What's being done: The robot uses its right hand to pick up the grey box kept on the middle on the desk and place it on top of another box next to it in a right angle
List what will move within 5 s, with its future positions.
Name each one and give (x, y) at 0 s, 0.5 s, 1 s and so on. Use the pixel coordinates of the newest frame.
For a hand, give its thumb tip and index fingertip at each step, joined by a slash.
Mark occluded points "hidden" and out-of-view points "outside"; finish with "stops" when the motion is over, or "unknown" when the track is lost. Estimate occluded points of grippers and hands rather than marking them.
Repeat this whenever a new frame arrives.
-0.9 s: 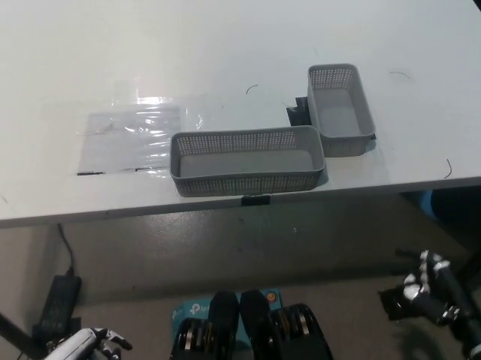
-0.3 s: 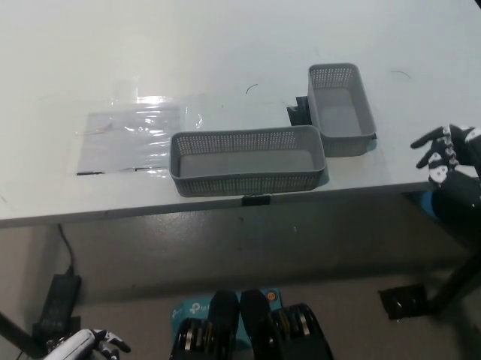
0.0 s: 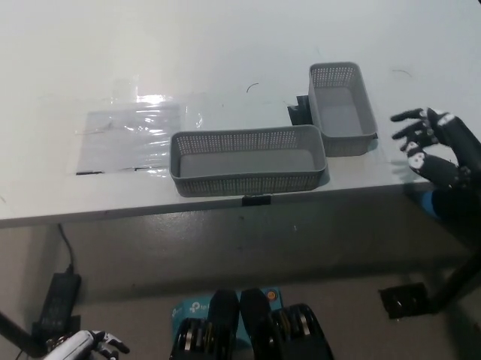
grey perforated plastic box: (341, 110) (341, 110) (341, 110) (344, 103) (338, 102) (336, 111) (339, 106) (340, 107) (344, 107) (346, 106) (348, 85)
left hand: (115, 353)/(129, 352) (113, 353)/(126, 352) (110, 351)/(124, 349) (110, 354)/(123, 350) (112, 351)/(126, 347) (113, 346)/(128, 341) (113, 345)/(128, 339) (113, 346)/(126, 340) (111, 345)/(125, 339) stops
right hand: (410, 142)/(391, 119) (369, 118)/(352, 94) (345, 150)/(328, 110) (354, 157)/(338, 119) (346, 153)/(328, 118) (336, 151)/(316, 128) (336, 150)/(317, 126) (331, 139)/(318, 121) (333, 123)/(325, 106) (336, 113)/(333, 100) (339, 89)/(338, 77)

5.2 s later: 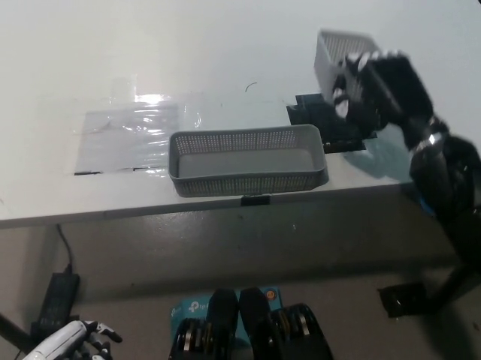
grey perforated plastic box: (348, 72) (346, 20) (286, 89) (267, 123) (263, 130) (255, 131) (253, 133) (239, 138) (238, 141) stops
left hand: (107, 345)/(121, 341) (104, 348)/(119, 343) (104, 348)/(119, 343) (105, 348)/(119, 343) (107, 345)/(121, 338) (109, 342)/(123, 337) (111, 338)/(123, 333) (111, 339)/(124, 334) (111, 346)/(125, 342) (112, 355)/(126, 352) (113, 356)/(127, 353)
right hand: (340, 76)/(340, 63) (338, 25)/(337, 12) (277, 94)/(274, 82) (260, 127)/(257, 115) (255, 138)/(251, 126) (242, 154)/(233, 140) (234, 164)/(229, 151) (232, 204)/(215, 148) (240, 215)/(220, 154) (240, 204)/(220, 139) (240, 172)/(221, 100)

